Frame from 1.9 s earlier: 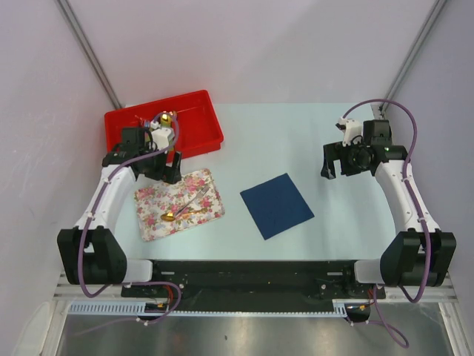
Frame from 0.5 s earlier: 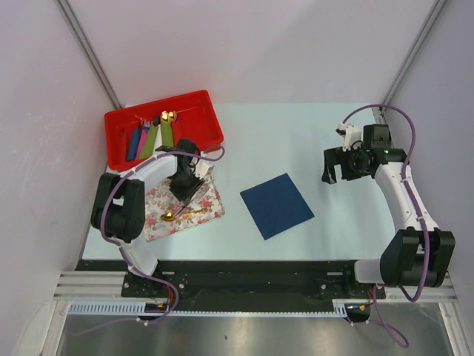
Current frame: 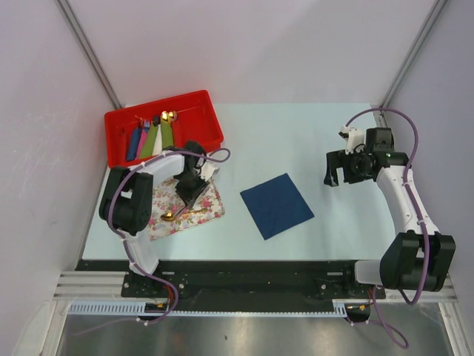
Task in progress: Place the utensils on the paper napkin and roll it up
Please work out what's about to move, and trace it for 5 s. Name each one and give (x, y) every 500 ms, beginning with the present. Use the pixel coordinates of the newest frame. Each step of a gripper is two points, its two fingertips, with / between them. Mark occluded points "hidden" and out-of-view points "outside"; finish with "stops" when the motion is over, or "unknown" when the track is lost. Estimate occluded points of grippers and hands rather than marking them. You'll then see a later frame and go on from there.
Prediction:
silver fork: (192, 201) (196, 187) (232, 173) (275, 178) (288, 185) (283, 191) (281, 194) stops
robot's left gripper: (188, 204)/(192, 207) (194, 199)/(194, 199) (233, 166)/(233, 166) (284, 184)/(284, 184) (286, 187)/(286, 187) (282, 194)/(282, 194) (281, 197)/(281, 197) (277, 195)/(281, 196) (271, 156)/(282, 158) (196, 161)/(208, 169) (182, 211)/(186, 222)
robot's right gripper: (326, 182)/(348, 177) (327, 182)/(350, 178) (328, 182)/(351, 178) (331, 181)/(354, 178) (331, 181)/(354, 178) (330, 181)/(353, 179) (330, 181)/(353, 179) (331, 181)/(354, 179) (331, 178)/(354, 175) (325, 174)/(347, 170) (318, 168)/(340, 163)

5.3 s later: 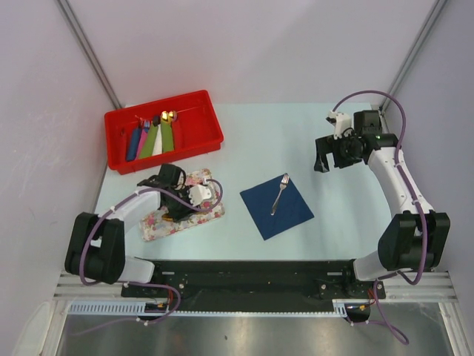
gold spoon: (184, 214) (184, 214) (182, 210) (194, 203) (208, 201) (216, 201) (219, 186) (244, 138) (248, 125) (235, 136) (234, 136)
robot's left gripper: (184, 208)/(187, 219) (187, 208)/(187, 209) (186, 211)/(186, 211) (193, 200)/(193, 200) (215, 203)/(215, 203) (219, 202)/(219, 202) (221, 183)/(220, 201) (197, 131)/(222, 148) (214, 124)/(225, 126) (220, 120)/(227, 121) (228, 120)/(228, 120)
robot's right gripper: (316, 168)/(337, 162) (316, 169)/(338, 162) (313, 166)/(334, 160) (290, 171)/(307, 165) (236, 187)/(246, 180) (220, 207)/(226, 202) (223, 200)/(223, 200) (252, 137)/(252, 137) (246, 138)/(246, 138) (236, 149)/(236, 149) (234, 152)/(234, 152)

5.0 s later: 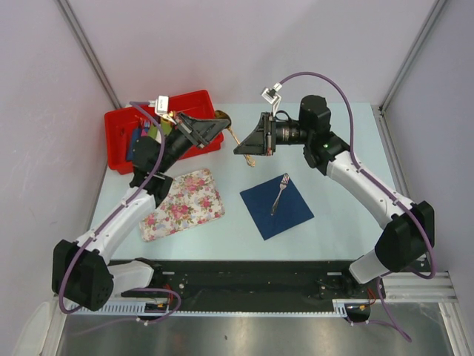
gold spoon: (234, 136) (236, 139) (239, 149) (242, 155) (242, 155) (243, 157) (246, 158) (262, 163) (290, 183) (289, 191) (286, 193)
robot's left gripper: (228, 120)/(228, 120) (228, 125)/(228, 125) (234, 138)/(234, 138) (236, 140)/(236, 140) (237, 141)/(237, 141) (237, 143)/(237, 143) (238, 143)/(238, 143) (222, 142)/(241, 140) (209, 151)/(231, 150) (225, 169)/(243, 172) (228, 172)/(245, 175)
robot's right gripper: (234, 151)/(234, 151) (242, 137)/(254, 130) (242, 152)/(251, 145) (242, 154)/(248, 150) (238, 154)/(243, 151) (240, 156)/(244, 153) (241, 157)/(241, 156) (266, 161)/(266, 161) (290, 179)/(290, 179) (289, 190)/(289, 190) (285, 190)/(285, 190)

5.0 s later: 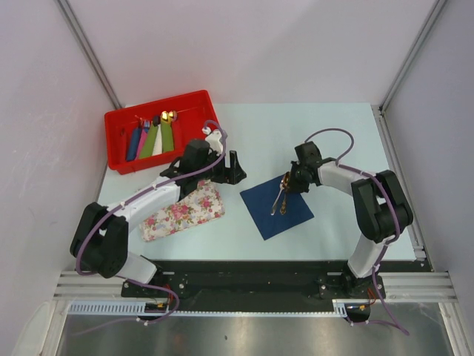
robot's left gripper: (228, 172)/(245, 175) (228, 172)/(246, 175) (228, 172)/(245, 175) (228, 172)/(246, 175) (228, 172)/(246, 175) (228, 172)/(247, 176) (246, 200)/(249, 224) (260, 230)/(253, 249) (264, 226)/(259, 245) (266, 222)/(262, 242) (266, 229)/(262, 243)
robot's right gripper: (286, 191)/(286, 191) (285, 190)/(285, 190) (288, 192)/(288, 192) (288, 192)/(288, 192) (287, 192)/(287, 192) (282, 190)/(288, 193) (281, 184)/(293, 187) (299, 198)/(311, 199) (305, 208)/(313, 209) (307, 212)/(307, 212) (309, 207)/(309, 207)

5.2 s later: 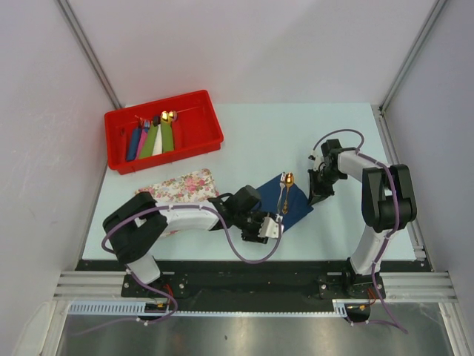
robot's left gripper: (268, 229)/(265, 241) (275, 229)/(271, 239) (281, 228)/(277, 240) (280, 229)/(277, 239) (280, 230)/(279, 234) (279, 232)/(278, 235) (277, 239)/(277, 239) (282, 230)/(282, 230) (282, 215)/(282, 215) (283, 207)/(283, 207) (284, 202)/(284, 203)
robot's right gripper: (310, 204)/(310, 204) (309, 204)/(309, 204) (310, 204)/(310, 204) (310, 204)/(310, 204) (310, 204)/(310, 204) (309, 204)/(310, 204) (306, 201)/(315, 202) (303, 193)/(311, 194) (298, 194)/(304, 196) (295, 198)/(302, 203) (290, 204)/(297, 208)

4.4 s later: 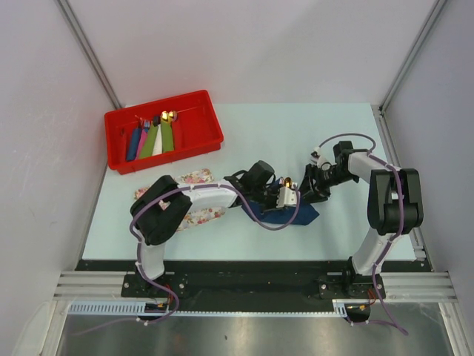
robot's left gripper: (283, 209)/(283, 209) (284, 202)/(284, 203) (283, 201)/(283, 201) (276, 189)/(278, 200) (279, 202)/(280, 206) (275, 209)/(276, 210) (274, 209)/(275, 210) (274, 209)/(275, 209) (274, 208)/(275, 209) (282, 204)/(284, 205) (285, 209)/(286, 209)
robot's right gripper: (295, 198)/(302, 202) (291, 203)/(298, 207) (289, 210)/(292, 212) (292, 212)/(292, 212) (291, 211)/(292, 211) (291, 207)/(293, 207) (287, 205)/(287, 205) (290, 210)/(290, 210) stops

